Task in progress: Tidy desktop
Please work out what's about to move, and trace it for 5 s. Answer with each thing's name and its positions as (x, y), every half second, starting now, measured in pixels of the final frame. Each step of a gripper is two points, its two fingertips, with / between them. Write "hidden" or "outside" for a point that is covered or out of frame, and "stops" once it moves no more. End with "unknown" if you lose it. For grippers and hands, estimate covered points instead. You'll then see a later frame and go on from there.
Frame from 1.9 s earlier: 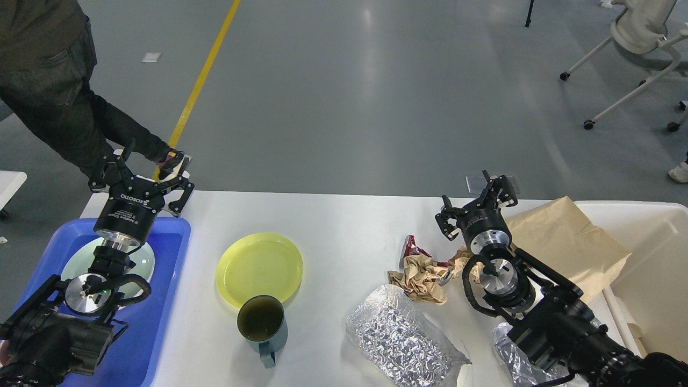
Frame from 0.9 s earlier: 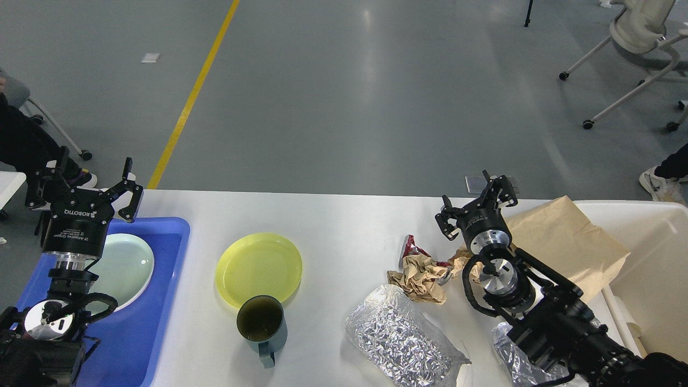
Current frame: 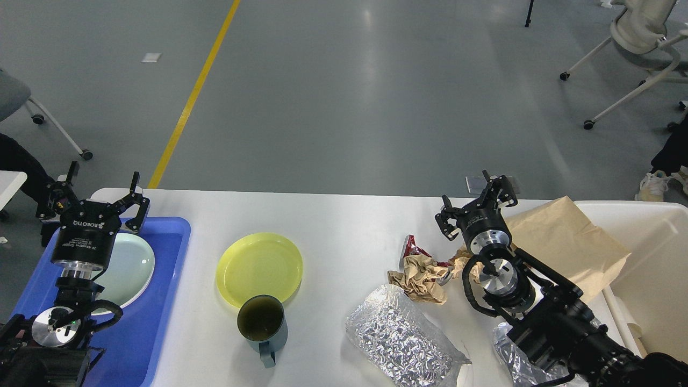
robot's left gripper: (82, 160)/(137, 170) (65, 132)/(117, 150) (16, 108)/(48, 150) (46, 144)/(41, 187) (67, 229)/(15, 256) (128, 226)/(71, 229) (211, 282)/(161, 271) (231, 301)/(182, 291) (254, 311)/(206, 302) (260, 297)/(213, 289) (283, 309)/(237, 303)

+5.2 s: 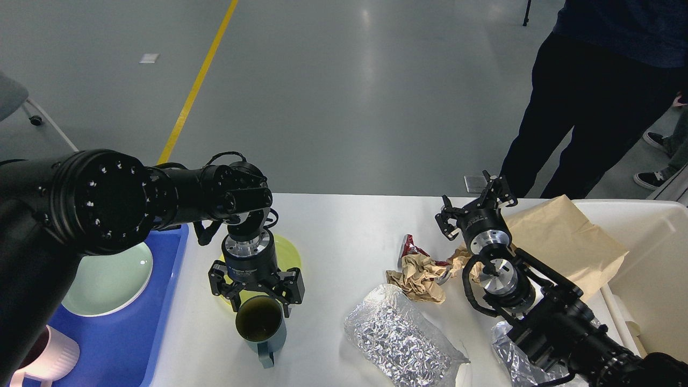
teal mug: (262, 327) (262, 327) (262, 327) (262, 327) (263, 326) (267, 321) (256, 292) (161, 275) (79, 318) (95, 333) (99, 343)
robot's left gripper: (288, 312)/(242, 307) (279, 307)/(233, 301) (262, 315)/(217, 309) (252, 326)/(223, 322) (246, 318)/(242, 318) (259, 324)/(259, 324) (240, 278)/(240, 278) (109, 277)/(109, 277) (41, 325)/(41, 325) (71, 342)/(69, 344) (98, 337)/(63, 351)

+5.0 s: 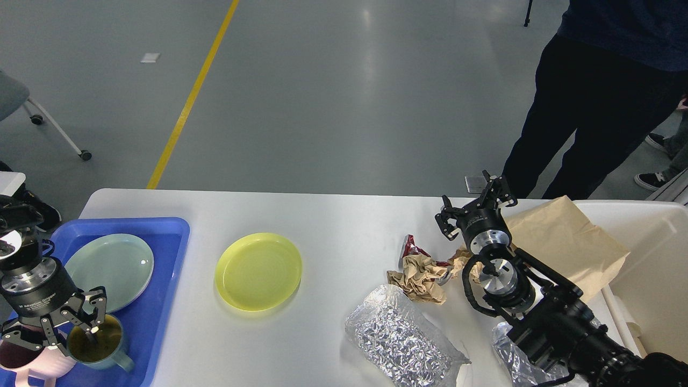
yellow plate: (259, 272) (259, 272) (259, 272) (259, 272) (259, 272) (259, 272) (259, 272) (261, 277) (265, 286) (259, 264) (238, 204)
robot's left gripper: (99, 336)/(62, 351) (100, 319)/(42, 340) (88, 229)/(26, 239) (137, 156)/(76, 152) (222, 233)/(176, 233) (233, 268)/(191, 275) (227, 276)/(202, 282) (226, 278)/(209, 282) (223, 294)/(223, 294) (212, 264)/(212, 264) (193, 176)/(193, 176)

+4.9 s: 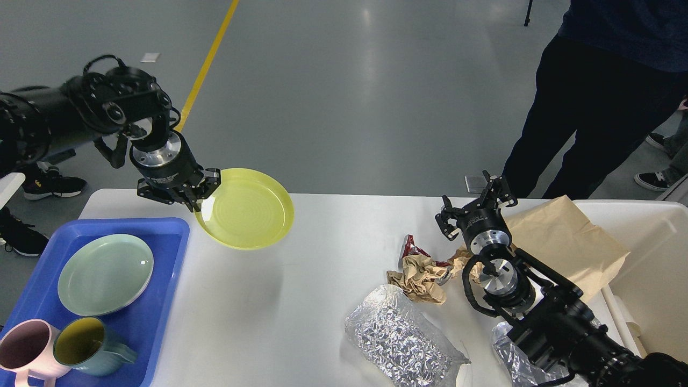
yellow plate: (244, 209) (201, 179) (129, 200) (113, 238) (98, 264) (85, 270) stops
robot's left gripper: (195, 193)/(195, 193) (147, 184)/(147, 184) (71, 236)/(71, 236) (64, 278)/(64, 278) (46, 292)/(46, 292) (52, 276)/(32, 295) (75, 265)/(38, 300) (69, 195)/(47, 237) (83, 141)/(118, 174) outside/(59, 126) (34, 120)/(85, 143)

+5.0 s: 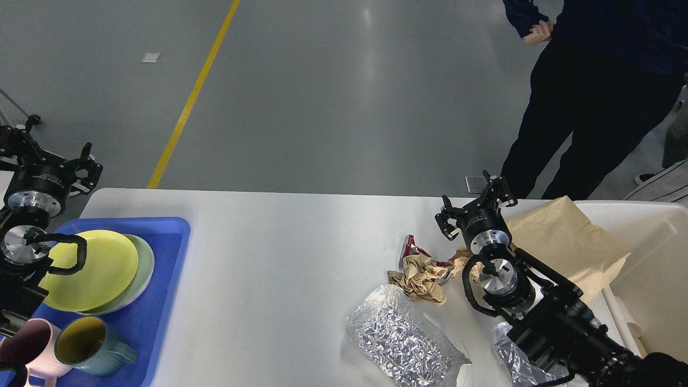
robot's left gripper: (34, 119)/(85, 143) (66, 103)/(116, 128) (133, 152)/(171, 179) (143, 163)/(181, 188) stops
robot's right gripper: (482, 172)/(446, 194) (482, 172)/(446, 194) (482, 172)/(446, 194) (482, 172)/(446, 194) (482, 172)/(446, 194) (482, 172)/(446, 194) (482, 170)/(446, 193) (524, 152)/(486, 176) (533, 156)/(495, 180) (552, 147)/(513, 173) (488, 121)/(478, 161)

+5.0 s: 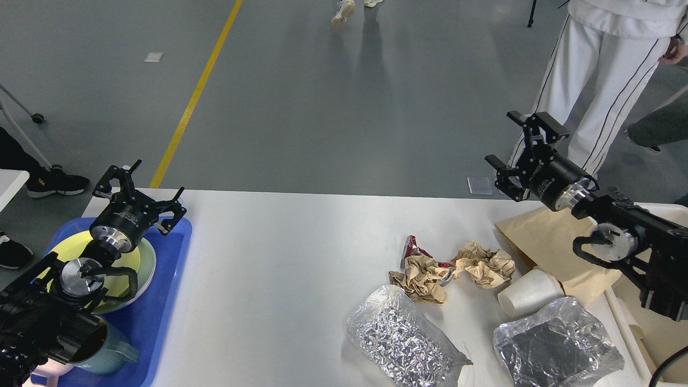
crumpled brown paper: (419, 278) (419, 278) (419, 278) (419, 278) (419, 278) (412, 280) (397, 281) (397, 265) (419, 189) (550, 155) (642, 171)
robot's right gripper: (490, 120)/(479, 160) (449, 198)/(485, 210) (439, 206)/(482, 212) (424, 186)/(472, 192) (403, 261)/(443, 268) (394, 275)/(433, 283) (405, 288)/(405, 288) (403, 269)/(403, 269) (433, 177)/(433, 177) (531, 99)/(531, 99) (670, 213)/outside

